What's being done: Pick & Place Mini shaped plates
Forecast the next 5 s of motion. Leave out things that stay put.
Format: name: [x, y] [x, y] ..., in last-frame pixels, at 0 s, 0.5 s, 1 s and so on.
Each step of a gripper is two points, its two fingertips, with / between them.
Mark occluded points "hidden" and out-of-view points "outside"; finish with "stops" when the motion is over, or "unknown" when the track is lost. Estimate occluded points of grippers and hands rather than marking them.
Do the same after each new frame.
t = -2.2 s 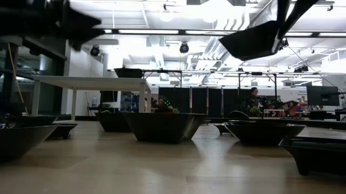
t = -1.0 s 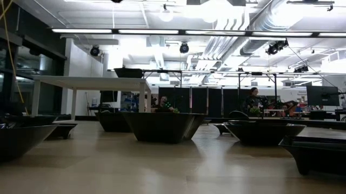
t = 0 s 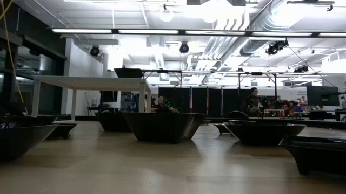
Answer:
small black square bowl: hidden hidden hidden hidden hidden hidden [158, 33] [137, 49] [130, 56] [128, 61] [128, 65]
robot's left gripper: outside outside outside outside outside outside [156, 28]/[156, 28] [131, 53]/[131, 53] [126, 55]/[126, 55] [128, 59]/[128, 59] [129, 59]/[129, 59]
robot's right gripper: outside outside outside outside outside outside outside [244, 32]/[250, 32] [244, 46]/[250, 45] [248, 42]/[253, 42] [244, 41]/[249, 41]

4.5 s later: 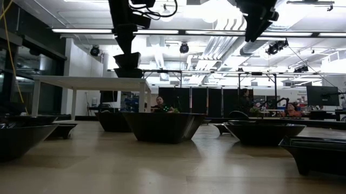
small black square bowl: [128, 61] [128, 65] [129, 70] stops
robot's left gripper: [128, 59]/[128, 59] [129, 59]/[129, 59] [131, 61]/[131, 61] [132, 61]/[132, 61] [135, 43]/[135, 43] [132, 12]/[133, 12] [136, 8]/[136, 6] [120, 2]/outside [95, 4]/outside [99, 36]/[102, 31] [111, 79]/[118, 76]
robot's right gripper: [248, 42]/[253, 42] [244, 41]/[249, 41] [244, 41]/[248, 41] [244, 41]/[248, 41] [245, 40]/[248, 41] [256, 40]/[259, 43] [261, 35]/[264, 40] [266, 29]/[267, 37] [268, 28]/[270, 36] [269, 28]/[270, 36] [273, 25]/[271, 34]

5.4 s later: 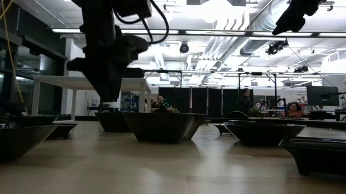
small black square bowl: [122, 122] [122, 122] [127, 122] [129, 122] [129, 122] [133, 122] [134, 122] [138, 110] [150, 70] [150, 51] [143, 53]
robot's left gripper: [106, 100]/[114, 98] [97, 109]/[105, 109] [102, 115]/[111, 116] [105, 115]/[114, 115] [107, 115]/[116, 115] [111, 115]/[112, 115] [112, 115]/[112, 115] [118, 99]/[118, 99] [128, 61]/[128, 61] [123, 26]/[123, 26] [117, 36]/[117, 36]

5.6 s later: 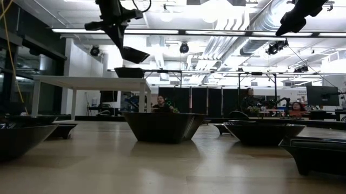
small black square bowl: [135, 55] [133, 58] [132, 62] [131, 66] [130, 70] [129, 72] [129, 72] [129, 72] [129, 72] [129, 72] hidden
robot's left gripper: [120, 50]/[120, 49] [119, 51]/[119, 51] [123, 56]/[123, 56] [117, 59]/[117, 59] [116, 59]/[120, 58] [117, 49]/[121, 47] [126, 23]/[128, 20] [120, 30]/[122, 26] [132, 48]/[135, 43] [142, 81]/[145, 76] [140, 81]/[143, 75]
robot's right gripper: [282, 27]/[277, 35] [282, 27]/[277, 35] [282, 27]/[277, 36] [282, 27]/[277, 36] [282, 27]/[277, 36] [282, 27]/[278, 36] [290, 32]/[287, 42] [288, 37]/[291, 46] [286, 38]/[289, 46] [288, 37]/[290, 46] [290, 37]/[290, 45]

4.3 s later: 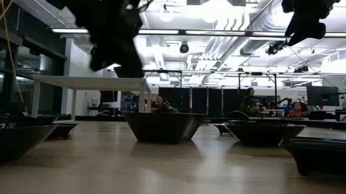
small black square bowl: [164, 127] [164, 127] [164, 127] [164, 127] [164, 127] [165, 127] [166, 128] [168, 126] [170, 120] [165, 65] [149, 42]
robot's left gripper: [137, 74]/[140, 69] [141, 80]/[145, 74] [141, 81]/[145, 75] [145, 78]/[151, 70] [144, 89]/[155, 77] [143, 103]/[155, 96] [136, 122]/[149, 117] [136, 122]/[139, 121] [140, 116]/[140, 116] [142, 60]/[142, 60] [129, 39]/[129, 39]
robot's right gripper: [286, 37]/[288, 46] [290, 37]/[291, 46] [292, 36]/[291, 45] [297, 38]/[294, 47] stops

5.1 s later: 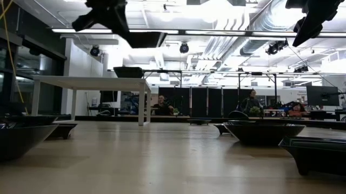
small black square bowl: [145, 40] [139, 49] [132, 58] [131, 60] [130, 66] [129, 70] stops
robot's left gripper: [129, 40]/[129, 40] [126, 50]/[126, 50] [119, 55]/[119, 55] [118, 57]/[118, 57] [118, 58]/[120, 58] [116, 58]/[122, 57] [121, 41]/[125, 39] [127, 25]/[130, 23] [114, 6]/[115, 3] [122, 3]/outside outside
robot's right gripper: [298, 39]/[294, 47] [297, 39]/[294, 47] [296, 40]/[293, 47] [295, 40]/[293, 47] [295, 40]/[293, 47] [295, 40]/[293, 48] [294, 40]/[294, 48] [277, 31]/[280, 41] [266, 2]/[267, 17] outside/[255, 9] outside/[272, 8]

